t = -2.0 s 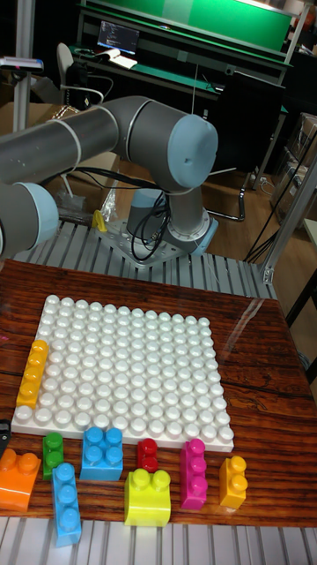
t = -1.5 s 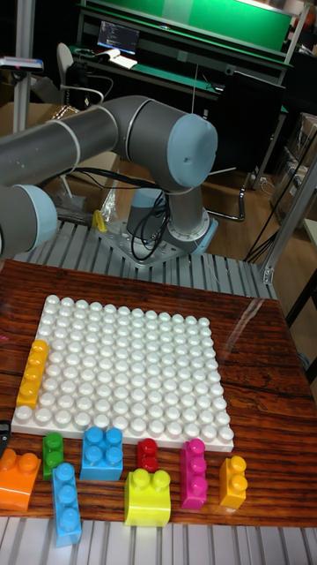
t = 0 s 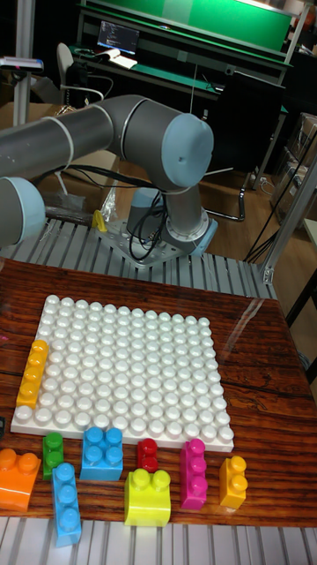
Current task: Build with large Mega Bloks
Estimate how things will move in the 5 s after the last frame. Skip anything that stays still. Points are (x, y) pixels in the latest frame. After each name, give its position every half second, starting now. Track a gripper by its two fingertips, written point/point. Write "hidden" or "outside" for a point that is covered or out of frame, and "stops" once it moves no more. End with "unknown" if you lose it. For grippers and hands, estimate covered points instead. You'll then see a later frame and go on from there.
small lime green curved block: hidden hidden hidden hidden (1, 434) (1, 448) (1, 461) (1, 462) (2, 451) (3, 440) (3, 438)
black two-finger gripper: outside outside outside outside (0, 435)/(10, 437) (0, 448)/(9, 450) (0, 461)/(9, 463) (0, 462)/(10, 464) (0, 451)/(12, 453) (0, 439)/(14, 441) (0, 437)/(13, 439)

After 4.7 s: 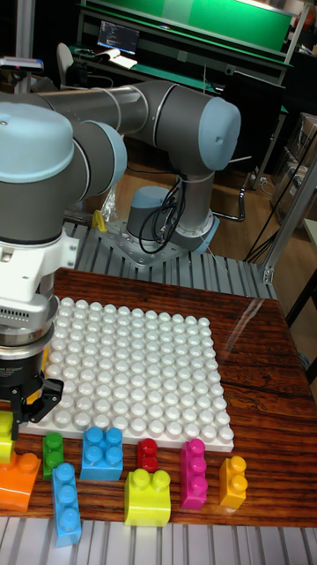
small lime green curved block: (3, 437) (2, 438) (2, 438) hidden hidden hidden hidden hidden hidden hidden (8, 416)
black two-finger gripper: (0, 437)/(14, 439) (0, 437)/(13, 439) (0, 437)/(11, 439) (0, 442)/(8, 445) (0, 451)/(2, 454) (0, 456)/(0, 459) (0, 457)/(0, 460) (0, 457)/(0, 461) (0, 454)/(2, 458) (0, 438)/(10, 441) (0, 421)/(18, 424)

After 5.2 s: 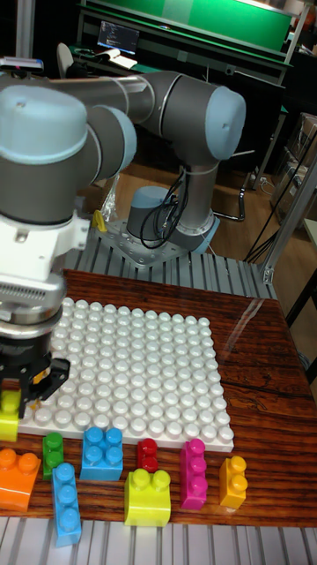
small lime green curved block: (8, 416) (24, 406) (39, 395) (42, 392) (47, 387) (53, 381) (60, 377) (63, 382) (66, 386) (69, 388) (69, 390)
black two-finger gripper: (0, 415)/(21, 417) (14, 403)/(37, 406) (29, 392)/(52, 396) (32, 388)/(55, 392) (36, 383)/(59, 387) (44, 376)/(66, 381) (50, 372)/(71, 377) (54, 378)/(75, 382) (57, 382)/(78, 386) (60, 383)/(80, 387) (60, 386)/(80, 389)

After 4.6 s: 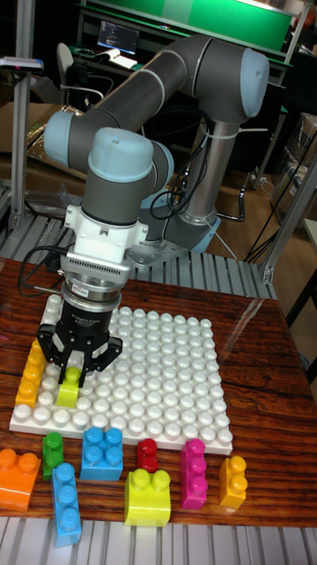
small lime green curved block: (70, 388) (69, 391) (68, 393) stops
black two-finger gripper: (60, 383)/(81, 387) (59, 386)/(80, 390) (58, 390)/(79, 393) (57, 392)/(78, 395) (56, 391)/(81, 393) (54, 389)/(82, 391) (46, 387)/(74, 388) (38, 384)/(67, 385) (26, 395)/(55, 396) (19, 410)/(51, 411) (17, 418)/(49, 420)

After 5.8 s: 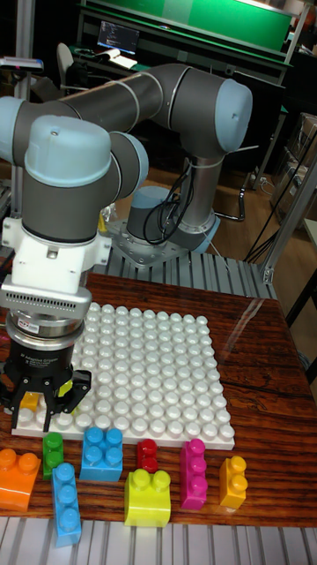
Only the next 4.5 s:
black two-finger gripper: (14, 428)/(46, 431) (10, 444)/(44, 447) (4, 465)/(41, 468) (0, 482)/(39, 485) (0, 488)/(38, 491) (0, 490)/(39, 493) (0, 490)/(40, 493) (0, 490)/(40, 493) (0, 491)/(38, 494) (0, 491)/(36, 494)

